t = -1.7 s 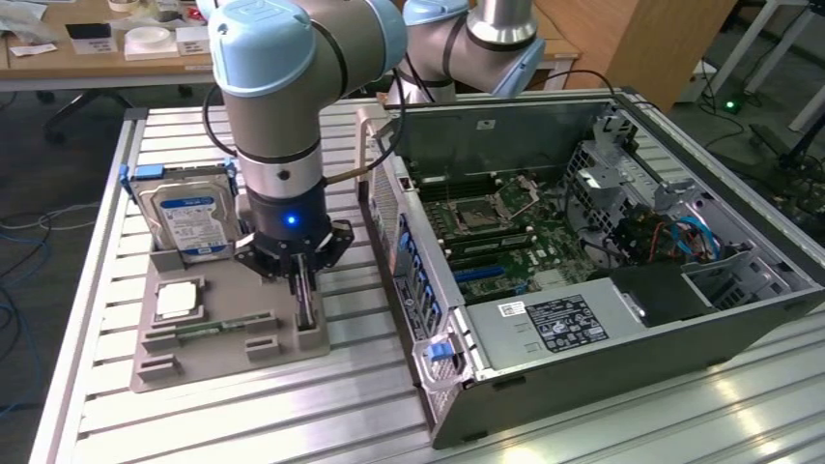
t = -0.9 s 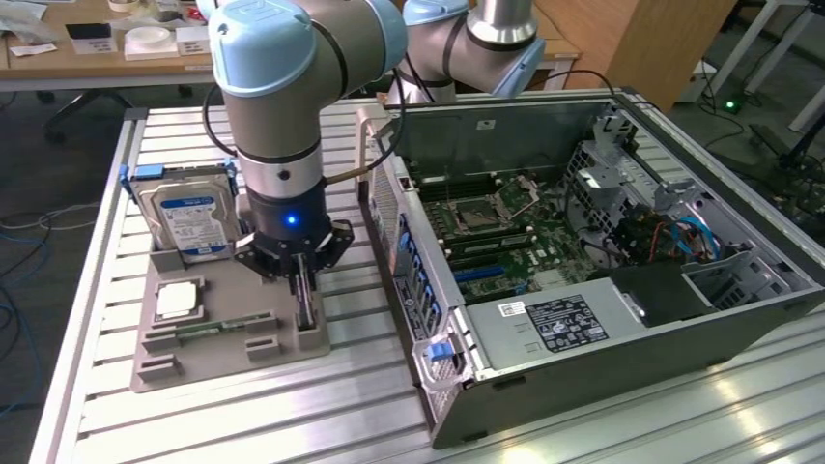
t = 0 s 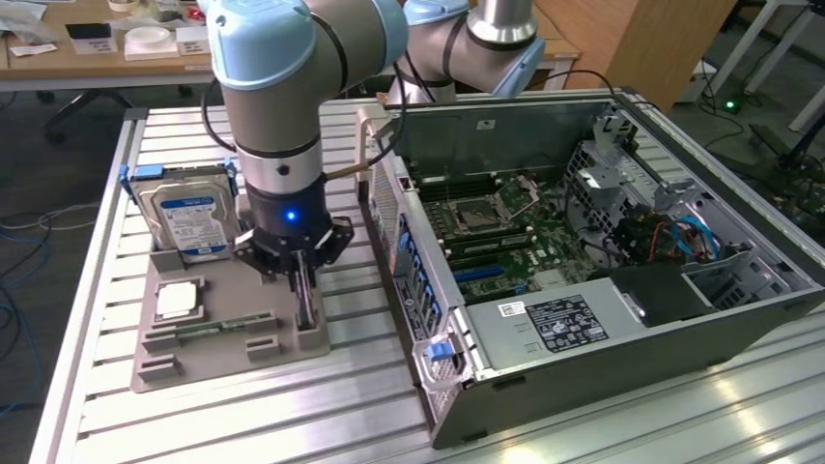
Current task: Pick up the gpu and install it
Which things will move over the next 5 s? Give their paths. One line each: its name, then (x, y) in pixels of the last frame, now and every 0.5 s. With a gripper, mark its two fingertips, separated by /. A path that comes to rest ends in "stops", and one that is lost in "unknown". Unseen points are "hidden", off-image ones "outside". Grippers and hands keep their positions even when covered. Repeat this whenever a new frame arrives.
graphics card: (303, 284) (301, 276) (300, 268) (298, 258) (297, 247) (295, 237) (294, 227) (292, 215) (291, 202) (290, 189) (287, 179)
gripper: (309, 284)/(294, 287) (308, 278)/(293, 281) (307, 268)/(291, 271) (306, 258)/(290, 261) (305, 247)/(288, 250) (304, 238)/(287, 240) (303, 229)/(286, 232) (302, 218)/(284, 220) (300, 204)/(282, 207) (299, 191)/(280, 193) (298, 184)/(278, 186)

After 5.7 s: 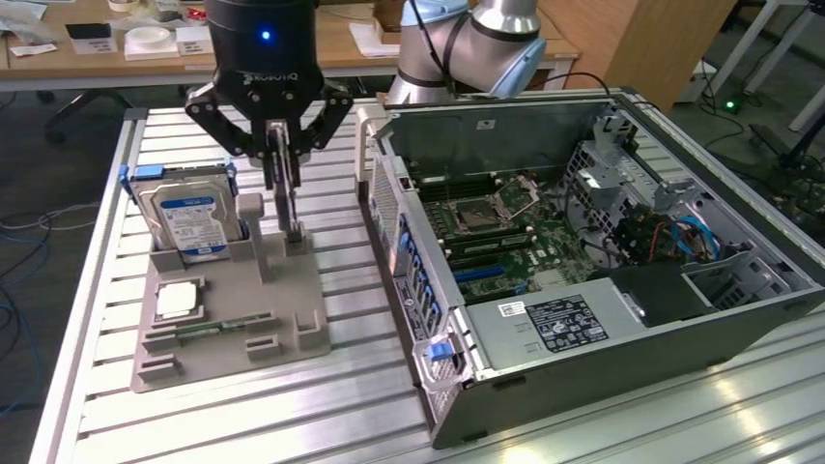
graphics card: (282, 174) (281, 168) (280, 162) (279, 157) (281, 152) (292, 151) (303, 150) (318, 149) (339, 147) (360, 145) (380, 144)
gripper: (292, 181)/(272, 183) (291, 173)/(271, 174) (290, 162)/(269, 164) (289, 160)/(269, 161) (289, 160)/(269, 162) (294, 160)/(273, 161) (307, 159)/(286, 160) (325, 157)/(305, 159) (343, 155)/(324, 157) (362, 154)/(344, 155) (381, 152)/(363, 153)

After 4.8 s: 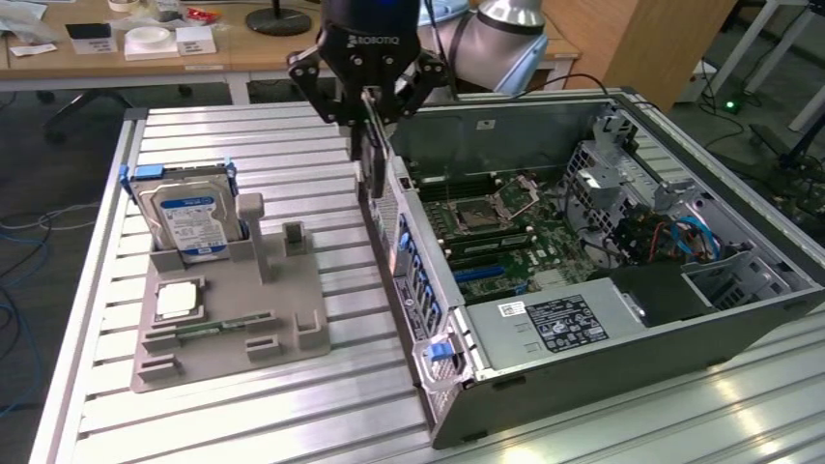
graphics card: (373, 144) (392, 143) (411, 142) (429, 140) (447, 139) (464, 137) (482, 135) (503, 134) (525, 132) (546, 130) (564, 129)
gripper: (374, 153)/(355, 154) (392, 151)/(373, 152) (409, 149)/(391, 151) (426, 148)/(409, 149) (443, 146)/(426, 148) (459, 145)/(443, 146) (476, 143)/(460, 144) (496, 142)/(480, 143) (528, 139)/(513, 140) (544, 138)/(530, 138) (559, 136)/(545, 137)

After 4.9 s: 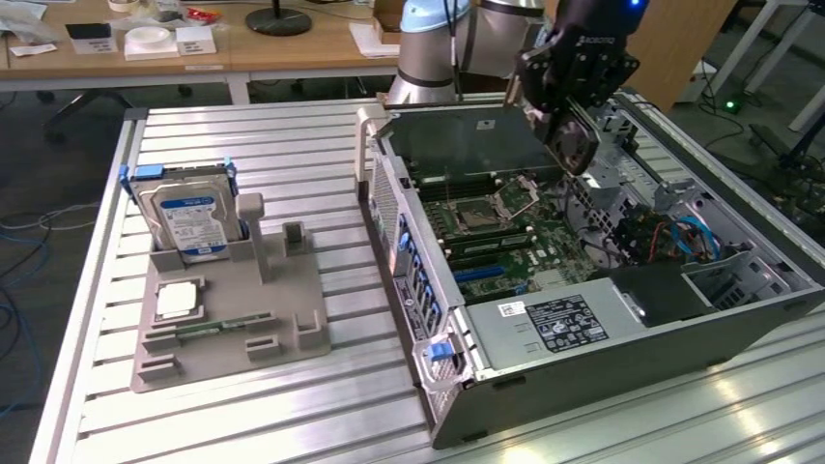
gripper: (556, 137)/(542, 138) (568, 136)/(554, 137) (571, 135)/(557, 136) stops

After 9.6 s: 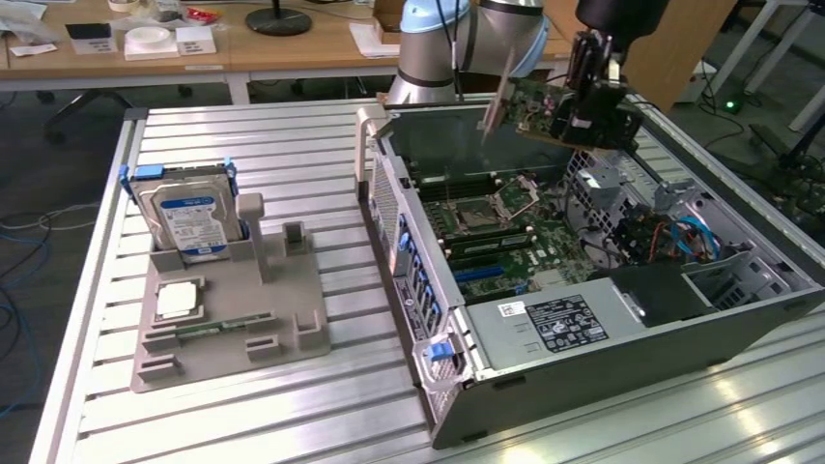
graphics card: (570, 116) (570, 116) (570, 116) (570, 115) (570, 115) (569, 115) (568, 114) (566, 114) (561, 114) (553, 120) (544, 126)
gripper: (567, 131)/(569, 140) (567, 130)/(570, 139) (566, 130)/(571, 139) (565, 130)/(572, 139) (567, 131)/(574, 140) (568, 131)/(576, 140) (565, 129)/(572, 138) (564, 129)/(572, 139) (560, 129)/(568, 139) (552, 133)/(559, 143) (545, 140)/(552, 150)

